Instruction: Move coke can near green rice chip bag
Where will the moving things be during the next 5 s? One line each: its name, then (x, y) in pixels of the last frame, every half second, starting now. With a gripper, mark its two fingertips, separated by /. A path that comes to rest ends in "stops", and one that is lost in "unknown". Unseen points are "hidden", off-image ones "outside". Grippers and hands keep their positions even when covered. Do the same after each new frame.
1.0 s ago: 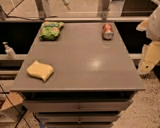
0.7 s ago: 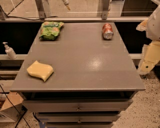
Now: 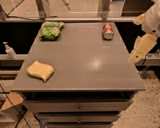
robot gripper with yellow fingers: (131, 61)/(134, 22) (127, 60)/(132, 22) (124, 58)/(130, 22) (121, 53)/(129, 20) (118, 48)/(129, 18) (114, 49)/(126, 22) (109, 46)/(125, 25) (106, 44)/(123, 27) (106, 43)/(122, 27) (103, 41)/(118, 27) (100, 40)/(114, 26)

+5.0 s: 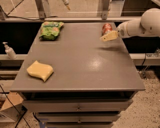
red coke can: (108, 32) (108, 32) (108, 32) (104, 31) (102, 27) (98, 24) (92, 27) (85, 30) (77, 32) (71, 34) (66, 35)
robot gripper with yellow fingers: (100, 40)/(114, 26) (99, 38)/(112, 26) (97, 37)/(110, 26) (98, 35)/(106, 27) (97, 32)/(104, 24) (95, 30)/(102, 21) (89, 33)/(95, 24) (83, 36)/(89, 27) (76, 39)/(81, 29) (71, 41)/(75, 31) (66, 42)/(70, 32)

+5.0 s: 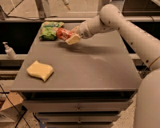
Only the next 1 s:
red coke can: (66, 35) (62, 37) (60, 40)
robot gripper with yellow fingers: (66, 42)/(70, 32) (63, 45)/(67, 32) (62, 49)/(67, 30)

